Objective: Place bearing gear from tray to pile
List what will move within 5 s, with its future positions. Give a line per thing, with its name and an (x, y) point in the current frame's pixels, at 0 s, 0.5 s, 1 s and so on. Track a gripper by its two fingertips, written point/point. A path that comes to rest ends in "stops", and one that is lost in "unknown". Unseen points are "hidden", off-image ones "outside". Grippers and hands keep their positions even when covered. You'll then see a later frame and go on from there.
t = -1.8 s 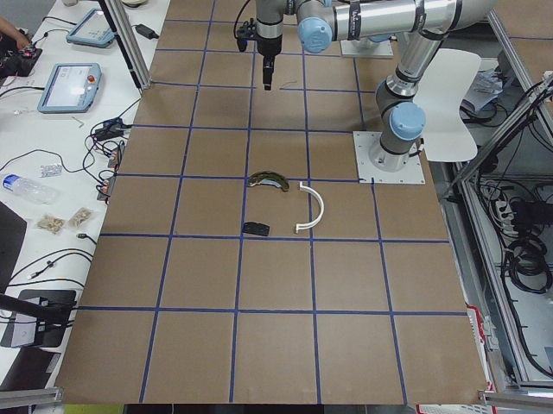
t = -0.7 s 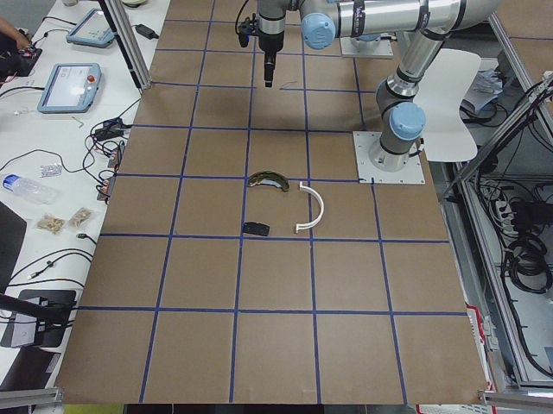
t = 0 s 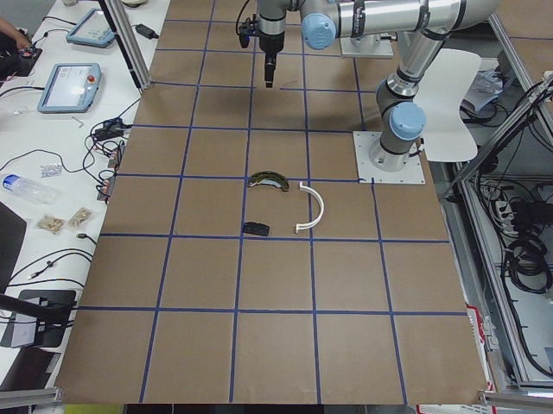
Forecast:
robot's right gripper: outside outside outside outside outside outside outside outside (257, 18)/(258, 15) (259, 61)/(259, 58) (272, 89)/(273, 86)

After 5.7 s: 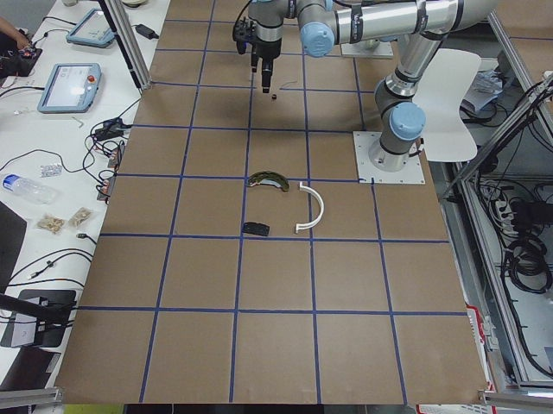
small black bearing gear: (274, 97) (274, 97) (274, 97) (274, 97) (274, 97) (274, 97) (274, 97) (274, 97) (264, 93) (254, 101) (252, 135)
robot's left gripper: (266, 94)/(267, 76) (267, 99)/(268, 82) (275, 98)/(277, 82) (277, 100)/(279, 84) (274, 104)/(275, 89) (274, 103)/(276, 92) (272, 102)/(274, 92) (273, 101)/(274, 96) (268, 96)/(269, 92) (245, 97)/(245, 93) (235, 137)/(236, 133)
robot's right gripper: (255, 72)/(257, 61) (246, 27)/(247, 15) outside outside outside outside outside outside outside outside (261, 1)/outside

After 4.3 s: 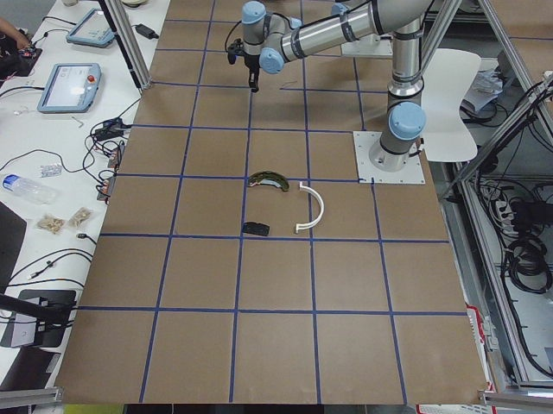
small black bearing gear: (255, 90) (253, 124) (250, 158) (251, 183) (257, 186) (263, 190) (268, 192) stops
small black bearing gear: hidden hidden hidden (254, 47) (262, 65) (269, 83) (274, 95) hidden hidden (274, 95) (274, 95)
robot's left gripper: (253, 93)/(254, 89) (235, 122)/(236, 117) (244, 167)/(244, 161) (256, 186)/(256, 181) (265, 193)/(265, 188) (267, 194)/(266, 188) (265, 196)/(264, 185) (247, 183)/(248, 162) (233, 134)/(234, 115) (248, 97)/(250, 81) (265, 96)/(266, 81)
robot's right gripper: outside outside (253, 21)/(254, 18) (260, 59)/(260, 56) (274, 93)/(274, 89) (270, 92)/(269, 83) (254, 47)/(252, 34) outside outside outside outside

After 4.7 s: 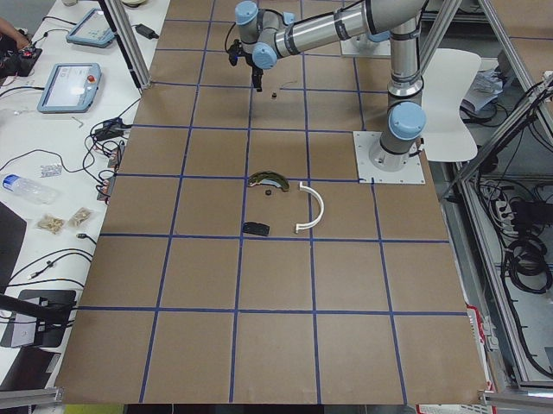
small black bearing gear: (274, 95) (274, 95) (274, 95) (274, 95) (274, 95) (274, 95) (264, 112) (253, 131) (242, 151) (249, 178) (256, 188)
robot's left gripper: (259, 92)/(260, 76) (267, 99)/(268, 84) (272, 99)/(272, 84) (273, 100)/(274, 88) (274, 100)/(274, 90) (275, 100)/(275, 93) (270, 96)/(270, 92) (250, 103)/(250, 99) (241, 146)/(242, 141) (256, 191)/(257, 186) (263, 203)/(264, 197)

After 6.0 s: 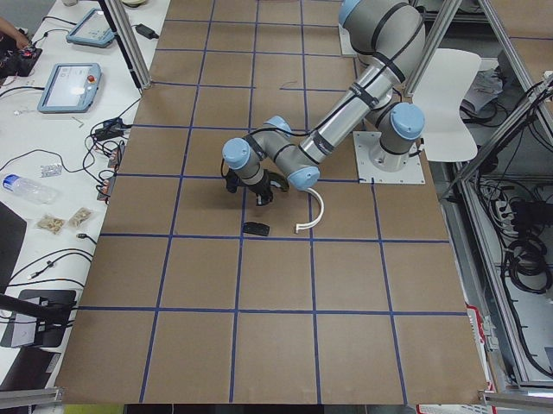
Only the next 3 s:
robot's left gripper: (270, 201)/(271, 195) (270, 201)/(270, 195) (269, 202)/(270, 193) (258, 195)/(261, 176) (238, 148)/(242, 127) (241, 98)/(245, 81) (252, 77)/(258, 60)

